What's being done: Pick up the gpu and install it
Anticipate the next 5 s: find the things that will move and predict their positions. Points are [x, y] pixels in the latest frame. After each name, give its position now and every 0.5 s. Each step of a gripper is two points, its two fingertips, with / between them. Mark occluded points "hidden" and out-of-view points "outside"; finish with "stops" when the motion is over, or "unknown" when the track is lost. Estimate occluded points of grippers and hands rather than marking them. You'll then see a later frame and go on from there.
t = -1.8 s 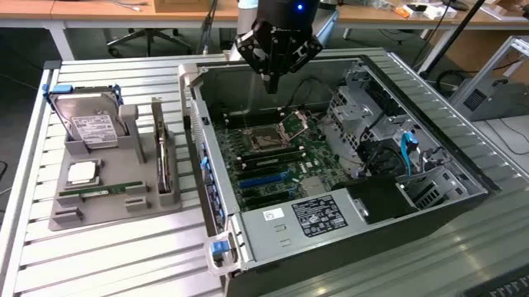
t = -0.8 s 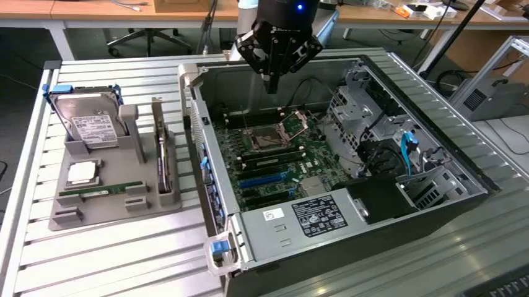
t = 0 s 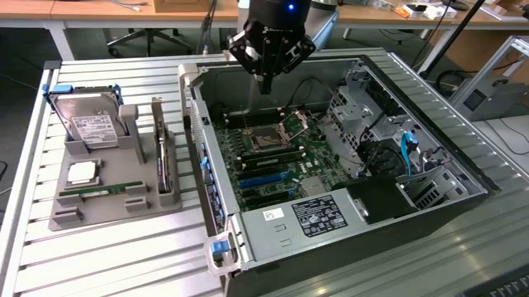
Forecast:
gripper: [264, 89]/[263, 89] [253, 90]/[253, 90] [243, 91]/[242, 91] [232, 92]/[231, 92] [222, 93]/[221, 93] [208, 94]/[208, 94] [199, 95]/[198, 95] [193, 95]/[192, 95] [192, 95]/[191, 96] [187, 96]/[186, 96] [181, 97]/[180, 97]

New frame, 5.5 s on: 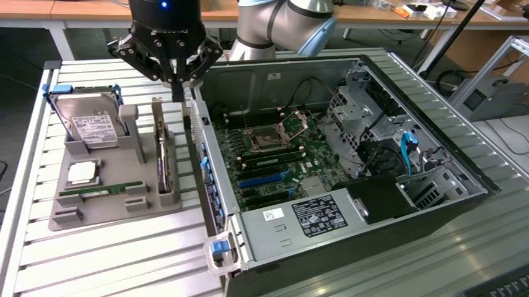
gripper: [178, 97]/[178, 97] [173, 98]/[172, 98] [164, 98]/[164, 98] [161, 99]/[160, 99] [161, 99]/[160, 99] [161, 99]/[160, 99] [161, 99]/[160, 99] [165, 99]/[156, 99] [170, 98]/[151, 99] [170, 99]/[151, 100] [171, 103]/[152, 104]

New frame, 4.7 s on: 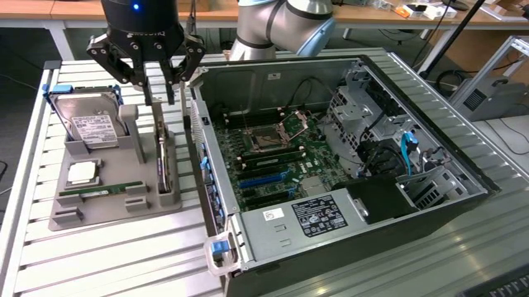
gripper: [170, 100]/[151, 101] [171, 105]/[152, 106] [172, 110]/[153, 111] [172, 115]/[154, 116] [172, 119]/[154, 120] [172, 124]/[155, 125] [173, 128]/[156, 130] [173, 128]/[156, 130] [175, 128]/[153, 130] [170, 129]/[148, 131] [170, 137]/[148, 139]

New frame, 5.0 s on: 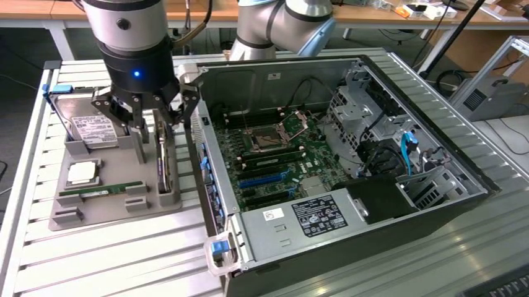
gripper: [170, 137]/[148, 139] [170, 139]/[148, 142] [170, 144]/[148, 146] [169, 145]/[147, 147] [169, 146]/[147, 149] [169, 146]/[147, 149] [171, 148]/[145, 150] [172, 151]/[146, 154] [174, 153]/[148, 155] stops

